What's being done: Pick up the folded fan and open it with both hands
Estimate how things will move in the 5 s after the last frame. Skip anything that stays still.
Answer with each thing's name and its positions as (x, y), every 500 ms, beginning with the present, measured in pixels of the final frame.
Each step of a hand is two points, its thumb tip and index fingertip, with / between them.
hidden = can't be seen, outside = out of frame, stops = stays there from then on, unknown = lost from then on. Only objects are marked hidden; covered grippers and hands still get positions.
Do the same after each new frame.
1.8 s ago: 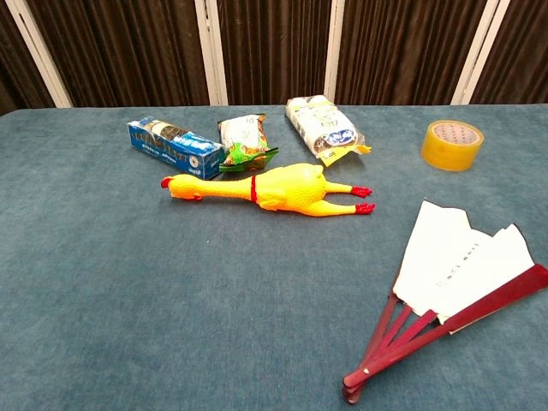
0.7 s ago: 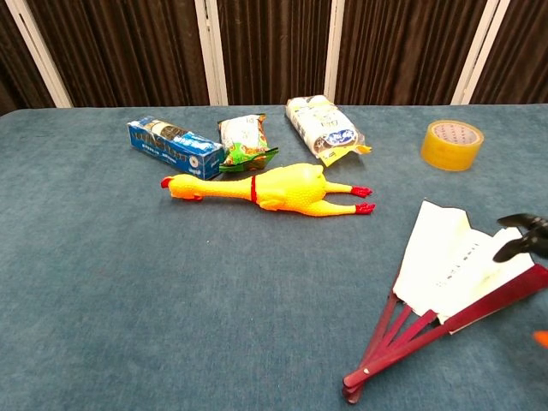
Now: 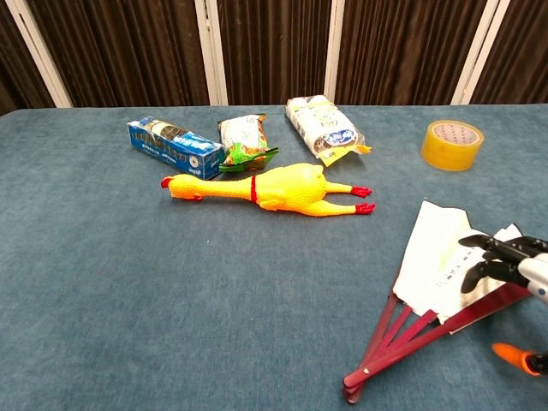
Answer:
white paper folding fan with dark red ribs: (449, 284) (449, 284) (448, 285) (448, 285) (450, 283) (471, 239) (467, 172) (389, 107) (258, 86) (176, 92) (150, 90)
left robot hand: outside outside outside outside outside outside outside outside outside (0, 176)/(18, 92) (6, 188)/(45, 105)
right robot hand: (494, 347)/(463, 291) (489, 345)/(465, 298) (476, 344)/(462, 306) (467, 339)/(461, 309) (468, 317)/(470, 299) (468, 248)/(480, 234) (459, 171)/(473, 155) (383, 104)/(392, 83) (260, 81)/(265, 53) (171, 84)/(181, 51) (136, 80)/(147, 45)

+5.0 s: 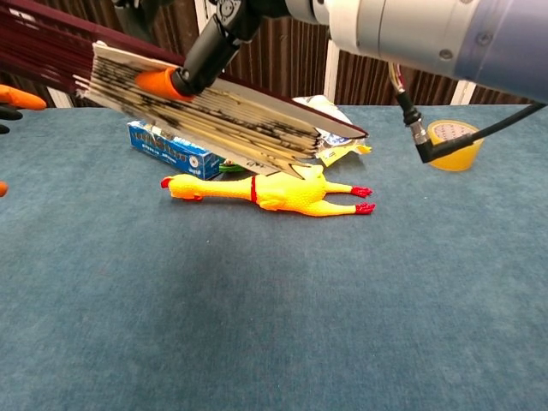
white paper folding fan with dark red ribs: (150, 90) (138, 93) (130, 94) (138, 89) (147, 85) (152, 83) (168, 80) (206, 72) (229, 50) (247, 41) (277, 58)
left robot hand: (6, 188)/(45, 105) (37, 174)/(65, 86) (73, 172)/(88, 79) (94, 185)/(104, 87) (101, 176)/(111, 86) (113, 161)/(120, 86) (123, 158)/(124, 98) (111, 133)/(107, 91) (93, 101)/(86, 74) (88, 98)/(82, 77) (86, 96)/(83, 77)
right robot hand: (136, 80)/(147, 45) (120, 80)/(133, 45) (105, 72)/(124, 36) (114, 61)/(133, 23) (128, 57)/(146, 18) (134, 54)/(152, 15) (150, 47)/(168, 9) (204, 33)/(219, 0) (281, 8)/(293, 0) (345, 2)/(353, 0) (391, 22)/(402, 5)

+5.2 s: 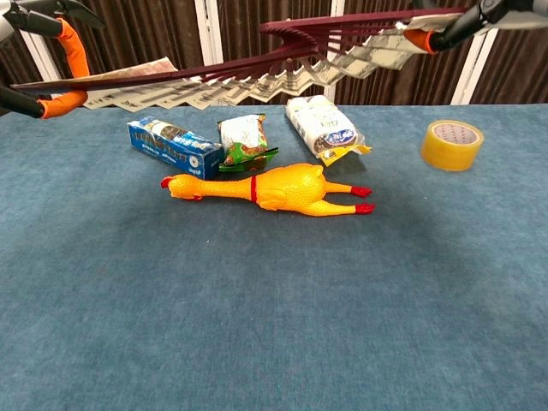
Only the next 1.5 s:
white paper folding fan with dark red ribs: (287, 64) (330, 127) (336, 147) (324, 190)
left robot hand: (86, 96)/(83, 77) (79, 73)/(56, 0) (48, 33)/(9, 0) outside
right robot hand: (404, 33)/(420, 9) (426, 98)/(401, 49) (462, 133)/(414, 51) (537, 134)/(484, 48)

